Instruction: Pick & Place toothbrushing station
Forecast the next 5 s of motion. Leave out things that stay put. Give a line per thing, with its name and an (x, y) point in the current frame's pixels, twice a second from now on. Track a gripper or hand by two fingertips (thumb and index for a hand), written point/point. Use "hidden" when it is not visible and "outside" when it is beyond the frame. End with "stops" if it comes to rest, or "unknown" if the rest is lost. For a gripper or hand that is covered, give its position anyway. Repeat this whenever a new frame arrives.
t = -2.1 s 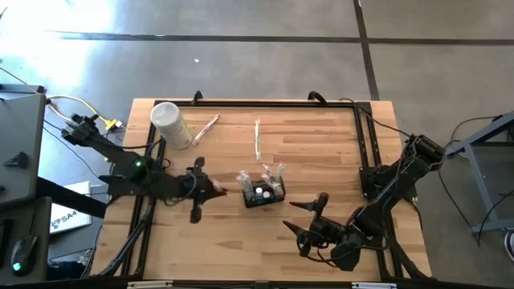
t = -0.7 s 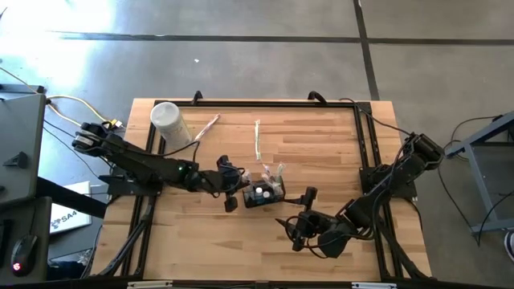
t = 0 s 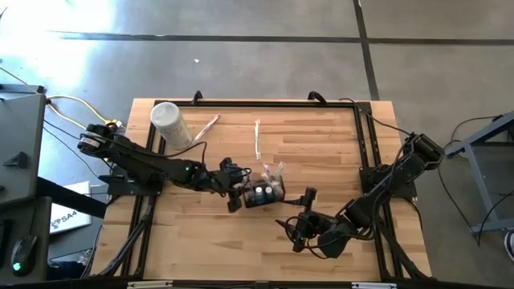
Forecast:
robot's left gripper: (250, 181)/(251, 188) (250, 185)/(252, 193) (248, 185)/(250, 195) (244, 181)/(247, 194) (213, 183)/(219, 194) (207, 144)/(214, 153) (209, 118)/(216, 125) (208, 121)/(215, 127) (200, 126)/(207, 132) (200, 131)/(207, 137) (204, 136)/(205, 137)
robot's right gripper: (276, 219)/(280, 201) (276, 219)/(280, 201) (276, 219)/(280, 202) (276, 219)/(280, 201) (278, 219)/(282, 202) (276, 211)/(280, 194) (273, 199)/(277, 183) (269, 193)/(274, 177) stops

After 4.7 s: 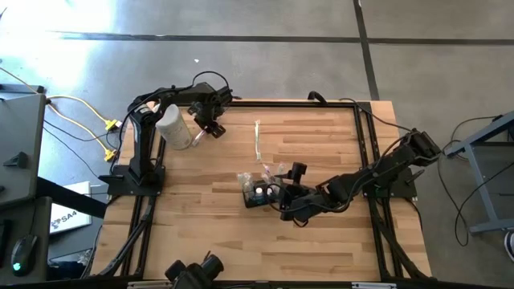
wrapped pink toothbrush: (206, 130) (207, 126) (208, 130) (208, 166) (220, 228) (244, 245) (255, 230) (255, 229) (257, 230) (258, 220) (264, 226)
robot's left gripper: (202, 134)/(205, 137) (205, 135)/(205, 136) (199, 122)/(199, 123) (202, 161)/(202, 161) (223, 229)/(223, 229) (251, 243)/(250, 243) (258, 230)/(258, 229) (258, 230)/(258, 230) (259, 231)/(258, 230) (264, 238)/(261, 236) (246, 237)/(245, 240)
robot's right gripper: (271, 191)/(275, 176) (272, 191)/(276, 176) (272, 194)/(277, 178) (273, 213)/(277, 196) (270, 240)/(270, 223) (262, 235)/(261, 218) (256, 234)/(256, 218) (249, 228)/(249, 213) (249, 223)/(249, 222) (250, 219)/(250, 219) (258, 223)/(258, 222)

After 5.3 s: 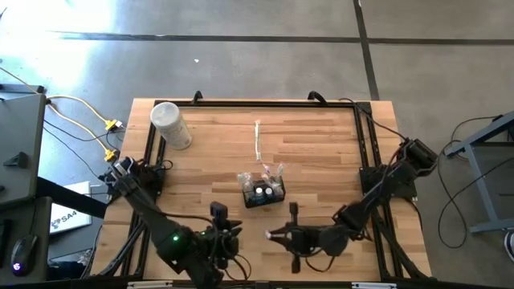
wrapped pink toothbrush: (271, 236) (272, 246) (274, 250) (274, 249) (274, 248) (274, 247) (272, 245) (265, 240) (246, 228) (242, 216) (255, 201)
robot's left gripper: (241, 222)/(241, 227) (262, 248)/(260, 254) (271, 236)/(271, 242) (271, 237)/(270, 246) (273, 236)/(272, 252) (278, 232)/(277, 248) (278, 239)/(277, 245) (276, 242)/(276, 243) (241, 220)/(241, 221) (242, 215)/(242, 216) (253, 201)/(253, 201)
robot's right gripper: (264, 233)/(264, 233) (268, 247)/(268, 247) (271, 254)/(271, 253) (271, 254)/(271, 253) (271, 252)/(271, 251) (270, 250)/(270, 249) (270, 248)/(270, 247) (272, 252)/(271, 241) (282, 241)/(288, 222) (279, 235)/(285, 218) (280, 237)/(286, 220)

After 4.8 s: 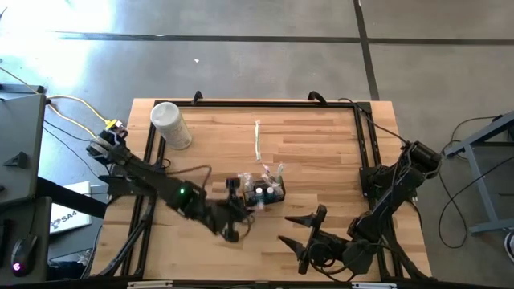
wrapped pink toothbrush: (258, 206) (251, 195) (249, 188) stops
robot's left gripper: (256, 208)/(256, 209) (251, 198)/(251, 199) (253, 189)/(253, 190) (247, 190)/(247, 191) (248, 191)/(248, 196) (247, 190)/(248, 200) (247, 189)/(248, 199) (241, 158)/(243, 170) (233, 113)/(233, 121) (242, 117)/(239, 122) (250, 122)/(246, 127)
robot's right gripper: (279, 235)/(285, 217) (280, 237)/(286, 219) (278, 237)/(283, 219) (278, 238)/(283, 220) (276, 234)/(282, 217) (278, 228)/(285, 211) (289, 208)/(300, 195) (293, 179)/(304, 167) (301, 145)/(314, 133) (294, 143)/(303, 129) (300, 137)/(309, 124)

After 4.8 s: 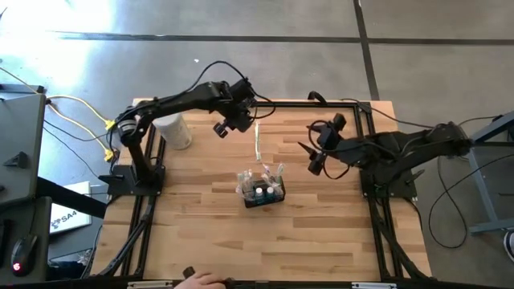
wrapped green and white toothbrush: (258, 140) (258, 140) (258, 140) (258, 140) (258, 140) (258, 140) (258, 140) (256, 136) (252, 126) (248, 123) (244, 147)
hand on the right: (224, 287)/(224, 279) (229, 287)/(233, 282) (234, 287)/(242, 283) (239, 287)/(251, 281) (243, 287)/(255, 285) (245, 287)/(257, 282) (244, 287)/(253, 281) (242, 287)/(249, 283) outside outside outside
robot's left gripper: (245, 121)/(241, 125) (257, 126)/(253, 130) (259, 128)/(254, 132) (262, 126)/(252, 138) (258, 139)/(246, 146) (260, 141)/(249, 147) (257, 141)/(249, 145) (251, 144)/(251, 144) (252, 131)/(252, 131) (247, 119)/(247, 120) (242, 145)/(242, 146)
robot's right gripper: (297, 143)/(305, 128) (301, 132)/(309, 120) (302, 129)/(310, 116) (303, 128)/(311, 116) (302, 129)/(310, 117) (301, 129)/(309, 117) (300, 131)/(307, 119) (299, 131)/(306, 119) (297, 129)/(304, 117) (294, 131)/(301, 118) (292, 143)/(298, 131)

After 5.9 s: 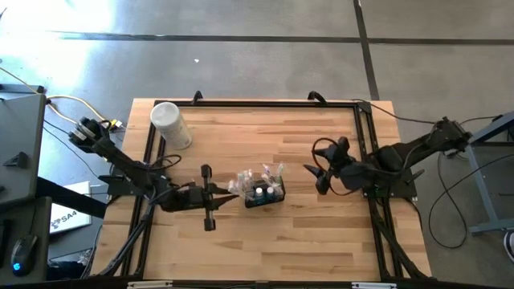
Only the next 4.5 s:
wrapped green and white toothbrush: (235, 191) (247, 188) (243, 187) (248, 187) stops
hand on the left: outside outside outside outside outside outside outside outside (2, 258)/(18, 246) (14, 246)/(29, 242)
robot's left gripper: (239, 194)/(239, 195) (251, 192)/(251, 192) (247, 189)/(247, 189) (251, 189)/(251, 189) (252, 192)/(253, 194) (253, 196)/(254, 199) (255, 195)/(257, 201) (250, 189)/(255, 201) (236, 188)/(241, 201) (210, 158)/(210, 158)
robot's right gripper: (303, 163)/(310, 151) (308, 179)/(315, 167) (309, 191)/(315, 178) (311, 198)/(316, 184) (308, 202)/(313, 189) (308, 202)/(313, 189) (309, 203)/(313, 189) (309, 205)/(313, 191) (310, 200)/(313, 186) (326, 168)/(326, 168)

